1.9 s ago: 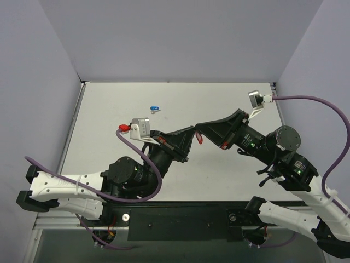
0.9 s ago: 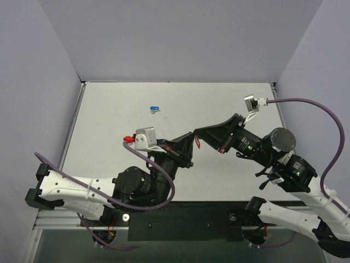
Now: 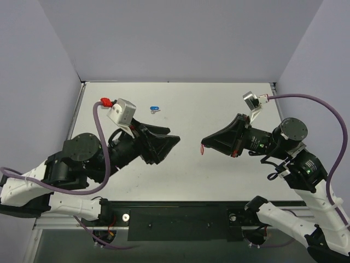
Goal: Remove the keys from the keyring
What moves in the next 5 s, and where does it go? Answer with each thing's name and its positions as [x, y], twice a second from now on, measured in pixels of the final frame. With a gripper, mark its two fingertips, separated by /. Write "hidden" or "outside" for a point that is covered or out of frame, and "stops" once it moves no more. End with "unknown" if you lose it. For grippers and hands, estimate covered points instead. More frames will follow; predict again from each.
keyring with key and red tag: [203, 148] [200, 150] [201, 151] [201, 150] [202, 147] [203, 144] [203, 142] [203, 141] [203, 140] [203, 141] [205, 143]
robot's left gripper: [169, 130]/[180, 138] [190, 150]/[195, 159] [199, 151]/[201, 162] [203, 145]/[207, 156] [202, 142]/[205, 148] [204, 142]/[204, 142] [202, 136]/[202, 136] [201, 134]/[201, 134] [202, 134]/[202, 134] [203, 135]/[203, 135] [205, 137]/[205, 137]
robot's right gripper: [201, 139]/[201, 139] [200, 140]/[200, 140] [200, 139]/[200, 139] [200, 138]/[200, 138] [199, 138]/[199, 138] [200, 136]/[199, 136] [204, 136]/[202, 131] [204, 137]/[203, 133] [201, 131]/[201, 129] stops

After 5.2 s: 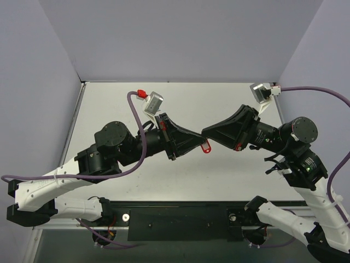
keyring with key and red tag: [205, 144] [208, 148] [204, 158] [205, 156] [204, 157] [205, 155] [206, 157] [208, 151] [209, 137] [208, 137] [204, 147]
robot's left gripper: [205, 137]/[205, 137] [193, 141]/[201, 150] [194, 142]/[199, 151] [201, 148]/[204, 155] [203, 149]/[204, 153] [204, 150]/[205, 153] [206, 155]/[206, 155] [206, 150]/[206, 150] [209, 136]/[209, 136] [210, 132]/[210, 132] [203, 144]/[203, 144]
robot's right gripper: [202, 129]/[202, 129] [206, 139]/[206, 139] [206, 147]/[206, 147] [205, 149]/[205, 149] [204, 146]/[204, 146] [204, 147]/[204, 147] [205, 150]/[205, 150] [205, 144]/[205, 144] [208, 130]/[208, 130] [210, 126]/[210, 126] [202, 141]/[202, 141]

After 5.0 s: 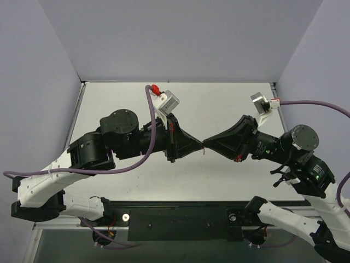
keyring with key and red tag: [204, 147] [199, 153] [198, 152] [198, 155] [199, 152] [211, 144] [215, 137] [189, 136] [195, 134] [192, 135] [195, 138]
robot's left gripper: [203, 144]/[203, 144] [198, 150]/[198, 150] [198, 147]/[198, 147] [197, 152]/[197, 152] [184, 127]/[189, 130] [168, 123]/[172, 125] [172, 119]/[175, 120] [177, 120]/[177, 123] [186, 132]/[186, 135] [190, 130]/[191, 134] [194, 131]/[194, 132]
robot's right gripper: [202, 140]/[202, 140] [197, 146]/[197, 146] [198, 143]/[198, 143] [196, 149]/[196, 149] [201, 145]/[201, 145] [223, 124]/[223, 124] [213, 132]/[213, 132] [194, 128]/[194, 128] stops

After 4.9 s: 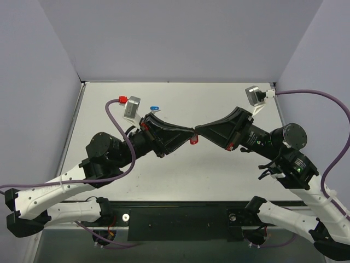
keyring with key and red tag: [194, 137] [197, 141] [195, 140] [195, 141] [193, 150] [189, 159] [184, 167] [183, 174] [183, 169] [191, 161] [193, 152]
robot's left gripper: [193, 130]/[194, 132] [195, 131]/[195, 132] [195, 131]/[195, 132] [195, 131]/[195, 131] [195, 140]/[195, 140] [194, 150]/[194, 150] [190, 161]/[190, 161] [191, 170]/[191, 170] [189, 161]/[190, 162] [181, 143]/[184, 149] [174, 140]/[176, 144]
robot's right gripper: [196, 128]/[196, 128] [198, 128]/[198, 128] [197, 129]/[197, 129] [197, 130]/[197, 130] [197, 139]/[197, 139] [195, 150]/[195, 150] [193, 161]/[193, 161] [191, 169]/[191, 169] [192, 164]/[192, 164] [194, 159]/[194, 159] [197, 149]/[197, 149]

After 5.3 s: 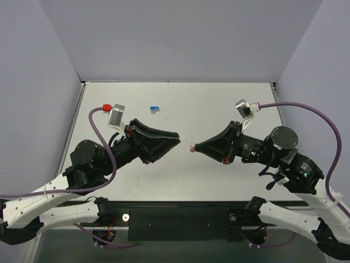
keyring with key and red tag: [193, 148] [191, 147] [191, 145] [190, 145] [189, 146] [187, 146] [190, 146] [194, 145] [195, 146] [197, 151] [196, 165]
robot's left gripper: [177, 134]/[179, 139] [184, 135]/[185, 140] [187, 139]/[189, 144] [188, 139]/[190, 145] [188, 139]/[191, 144] [189, 140]/[191, 143] [188, 139]/[189, 141] [189, 140]/[189, 140] [191, 141]/[192, 143] [192, 146]/[192, 146] [195, 161]/[195, 161]
robot's right gripper: [195, 145]/[195, 145] [195, 142]/[195, 142] [194, 140]/[194, 140] [194, 140]/[194, 140] [192, 138]/[192, 138] [191, 138]/[191, 138] [191, 138]/[191, 138] [192, 138]/[192, 138] [192, 139]/[192, 139] [194, 143]/[194, 143] [196, 157]/[196, 157]

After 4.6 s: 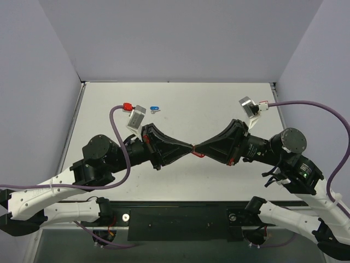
keyring with key and red tag: [197, 152] [196, 168] [194, 185] [192, 187] [192, 176] [192, 165] [192, 161] [192, 158] [193, 155] [190, 155] [189, 164]
robot's left gripper: [193, 148]/[193, 148] [194, 164]/[194, 164] [195, 181]/[195, 181] [193, 185]/[193, 185] [187, 156]/[188, 157] [187, 146]/[190, 151] [185, 144]/[186, 151] [187, 144]/[188, 151] [191, 146]/[192, 152] [192, 150]/[192, 150] [194, 153]/[194, 153]
robot's right gripper: [194, 145]/[194, 145] [195, 160]/[195, 160] [195, 180]/[195, 180] [193, 185]/[193, 185] [193, 165]/[193, 165] [194, 162]/[194, 162] [194, 159]/[194, 159] [194, 155]/[194, 155] stops

